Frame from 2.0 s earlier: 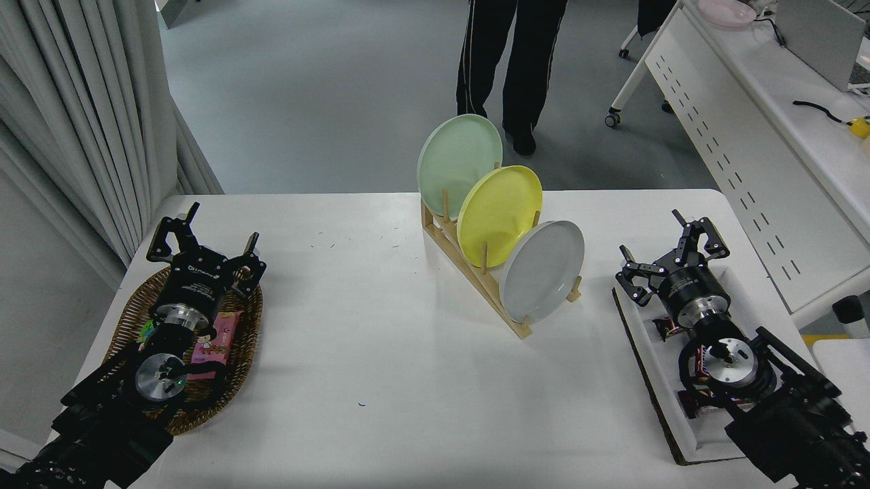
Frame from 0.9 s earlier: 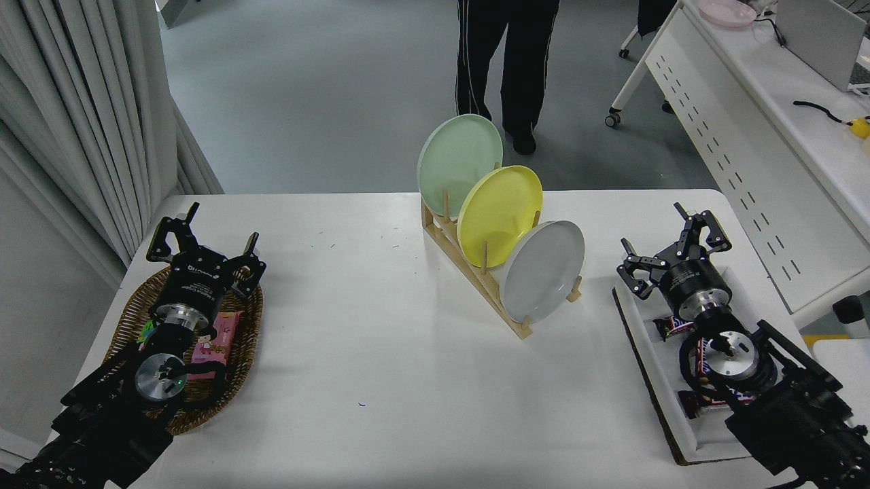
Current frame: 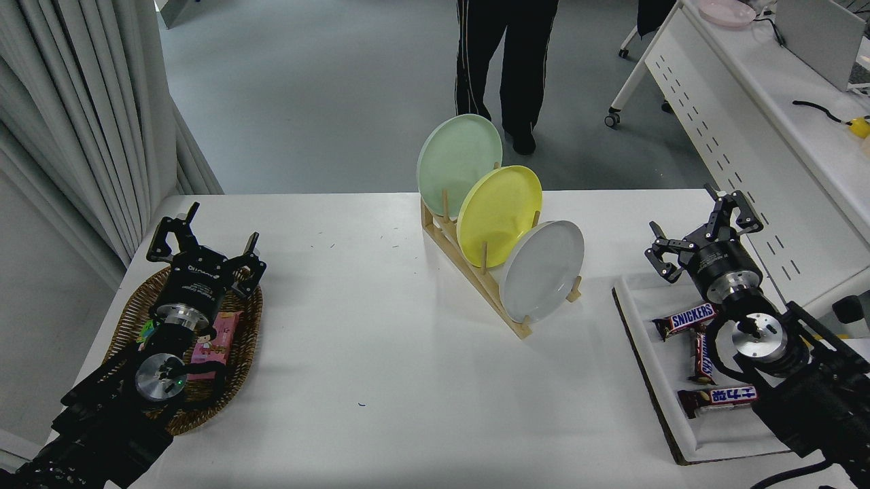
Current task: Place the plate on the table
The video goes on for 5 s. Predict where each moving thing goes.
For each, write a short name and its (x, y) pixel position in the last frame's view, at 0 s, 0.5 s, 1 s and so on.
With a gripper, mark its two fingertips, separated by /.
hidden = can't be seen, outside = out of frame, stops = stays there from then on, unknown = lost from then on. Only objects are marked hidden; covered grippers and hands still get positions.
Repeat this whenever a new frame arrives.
robot's right gripper: (713, 188)/(662, 222) (689, 178)/(648, 220) (666, 176)/(641, 228) (654, 199)/(642, 256) (625, 201)/(627, 261) (599, 190)/(608, 247) (563, 195)/(572, 250) (544, 198)/(550, 235) (538, 202)/(542, 226) (538, 209)/(541, 223) (539, 213)/(541, 224)

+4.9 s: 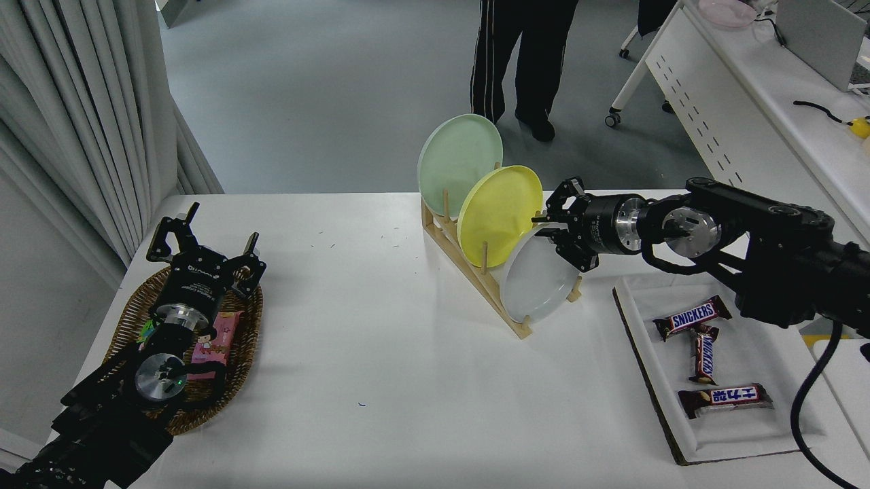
grey plate: (542, 272) (542, 272) (541, 272) (542, 268) (545, 227) (526, 172) (499, 172) (466, 205) (434, 268) (427, 324) (420, 362)
robot's right gripper: (539, 213)/(541, 224) (540, 214)/(541, 223) (539, 216)/(540, 221) (542, 215)/(542, 215) (556, 173)/(556, 173) (546, 96)/(546, 96) (511, 88)/(511, 88) (512, 132)/(512, 132) (482, 216)/(482, 216) (475, 288)/(475, 288) (478, 326)/(478, 326)

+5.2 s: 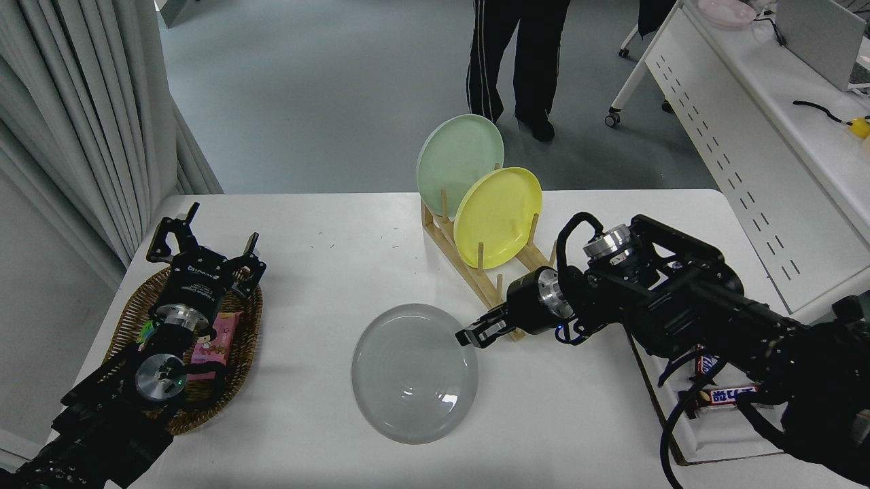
grey plate: (415, 374) (411, 408) (414, 429) (423, 425) (434, 420) (437, 419) (435, 422) (428, 427) stops
robot's right gripper: (468, 342)/(468, 342) (459, 387)/(459, 387) (464, 403)/(464, 403) (472, 395)/(472, 395) (483, 389)/(483, 389) (485, 388)/(485, 388) (501, 379)/(477, 398) (504, 363)/(471, 389) (473, 326)/(441, 354) (435, 316)/(410, 357) (425, 196)/(403, 251)

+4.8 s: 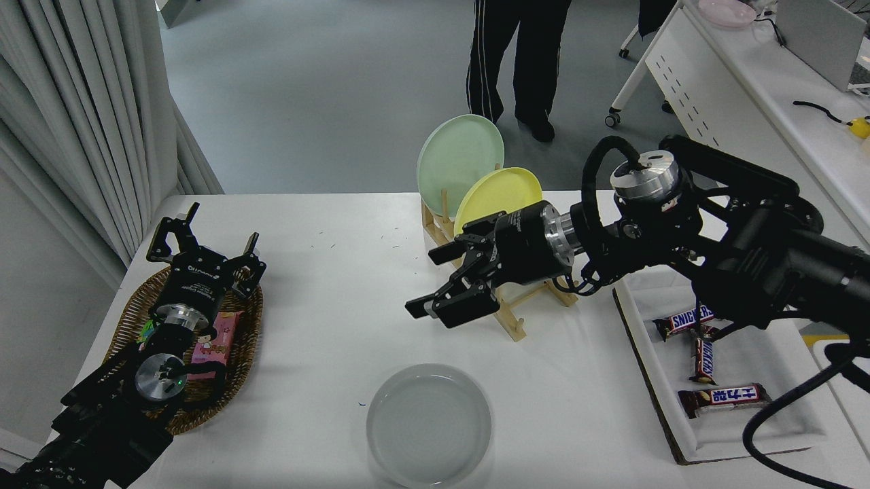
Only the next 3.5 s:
robot's right gripper: (436, 265)/(413, 311) (455, 94)/(423, 153) (616, 15)/(558, 55) (662, 107)/(614, 148) (690, 160)/(641, 199) (727, 174)/(668, 204) (737, 196)/(677, 221) (705, 197)/(652, 226)

